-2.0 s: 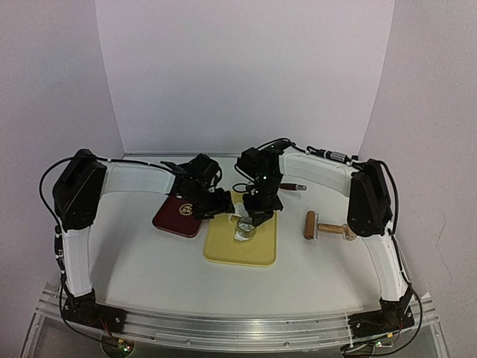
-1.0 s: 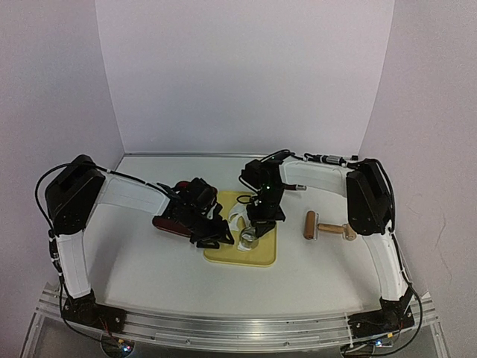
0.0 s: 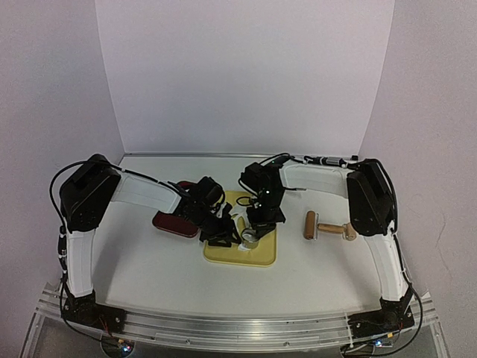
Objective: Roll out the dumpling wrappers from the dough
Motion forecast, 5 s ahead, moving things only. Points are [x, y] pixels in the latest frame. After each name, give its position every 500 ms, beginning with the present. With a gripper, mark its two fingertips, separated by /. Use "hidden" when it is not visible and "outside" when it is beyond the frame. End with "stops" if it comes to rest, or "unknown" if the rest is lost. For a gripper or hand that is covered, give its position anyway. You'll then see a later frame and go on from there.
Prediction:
metal ring cutter: [250, 239] [250, 239] [250, 240] [251, 239] [252, 238] [254, 237] [252, 234] [249, 227] [250, 237] [249, 239] [251, 233]
round white dough wrapper: [249, 242] [249, 242] [250, 243] [251, 242] [252, 241] [254, 240] [252, 237] [249, 230] [250, 240] [246, 245] [244, 245]
left gripper: [239, 245]/[241, 242] [239, 247]/[241, 245] [239, 248]/[241, 245] [243, 248]/[246, 245] [237, 243]/[241, 239] [225, 233]/[229, 230] [225, 227]/[228, 225] [234, 225]/[237, 222] [243, 233]/[246, 230] [247, 240]/[249, 237] [245, 229]/[248, 226]
right gripper: [256, 236]/[259, 238] [255, 236]/[259, 239] [255, 237]/[259, 239] [256, 236]/[260, 239] [257, 235]/[261, 237] [259, 234]/[262, 236] [258, 230]/[262, 232] [256, 223]/[259, 225] [256, 233]/[260, 235] [255, 235]/[259, 237] [257, 229]/[261, 231]

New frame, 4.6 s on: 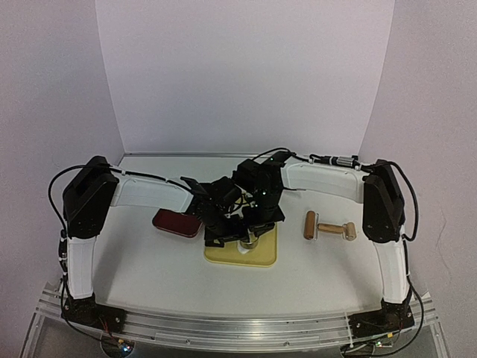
metal ring cutter: [249, 239] [252, 232] [281, 210] [325, 194] [328, 202] stops
metal spatula with wooden handle: [277, 184] [277, 184] [277, 184] [277, 184] [277, 184] [277, 184] [277, 184] [277, 184] [277, 184] [278, 183] [290, 201]
left gripper: [247, 241]/[250, 239] [245, 226]/[248, 223] [221, 216]/[225, 212] [194, 207]/[199, 202] [192, 203]/[197, 198] [189, 195]/[194, 190] [186, 189]/[192, 184] [186, 189]/[192, 184] [187, 192]/[192, 187] [186, 199]/[190, 195] [194, 221]/[198, 219]
right gripper: [255, 234]/[259, 236] [258, 228]/[261, 230] [287, 208]/[290, 210] [330, 193]/[333, 196] [327, 196]/[332, 202] [310, 184]/[320, 196] [295, 176]/[309, 192] [292, 184]/[301, 199] [288, 185]/[295, 194] [292, 181]/[297, 188] [312, 192]/[318, 200]

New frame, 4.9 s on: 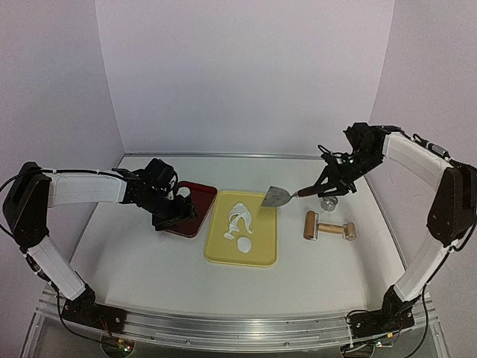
round white dough wrapper: [244, 245] [244, 245] [244, 245] [242, 245] [232, 245] [225, 244] [219, 242] [215, 240] [214, 238] [213, 235] [209, 215]
metal spatula with wooden handle: [291, 195] [283, 231] [278, 235] [273, 238] [262, 240] [254, 241] [247, 239] [238, 237] [234, 235] [234, 232] [230, 214]
left gripper: [193, 219]/[198, 216] [199, 233]/[202, 231] [208, 236]/[211, 234] [210, 236]/[213, 234] [209, 233]/[212, 230] [210, 232]/[213, 230] [210, 231]/[213, 229] [211, 231]/[214, 228] [214, 225]/[217, 222] [213, 197]/[217, 195] [192, 173]/[197, 171]
right gripper: [313, 187]/[318, 195] [306, 216]/[312, 224] [299, 220]/[306, 226] [294, 224]/[300, 229] [286, 227]/[293, 232] [278, 229]/[285, 234] [271, 228]/[277, 234] [263, 228]/[269, 235] [260, 229]/[265, 236] [261, 224]/[267, 232] [257, 207]/[262, 215]

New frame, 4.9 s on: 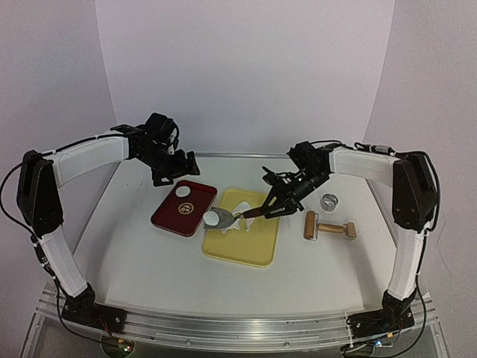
round white dough wrapper: [211, 218] [193, 197] [183, 204] [180, 214] [183, 211] stops
metal spatula with wooden handle: [233, 216] [214, 196] [203, 201] [199, 209] [201, 205] [200, 204] [199, 198] [204, 184] [257, 153] [309, 172] [313, 186]
left gripper: [195, 175]/[200, 173] [170, 158]/[175, 155] [163, 160]/[167, 157] [159, 160]/[164, 157] [157, 160]/[162, 157] [155, 160]/[160, 157] [154, 159]/[158, 156] [151, 159]/[155, 155] [147, 162]/[152, 159] [141, 168]/[145, 165] [138, 172]/[142, 169]
right gripper: [260, 210]/[265, 218] [237, 191]/[242, 199] [221, 196]/[224, 203] [214, 205]/[216, 212] [214, 202]/[217, 210] [211, 199]/[216, 207] [208, 199]/[213, 207] [211, 188]/[216, 196] [263, 153]/[266, 161] [315, 168]/[319, 174] [320, 182]/[327, 189]

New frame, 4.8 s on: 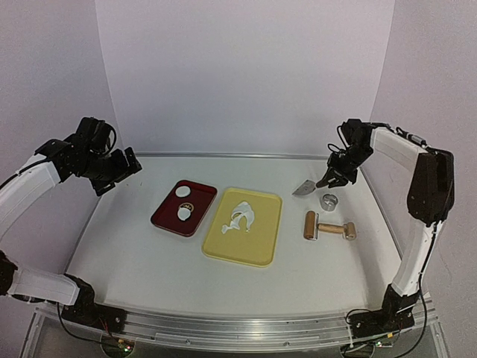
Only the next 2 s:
metal spatula with wooden handle: [315, 185] [311, 187] [308, 191] stops
left gripper: [138, 172]/[142, 168] [138, 173]/[142, 170] [139, 175]/[143, 171] [138, 179]/[143, 175] [136, 182]/[141, 178]
right gripper: [321, 181]/[328, 187] [319, 184]/[326, 192] [316, 189]/[326, 199] [316, 193]/[336, 205] [322, 186]/[347, 195]

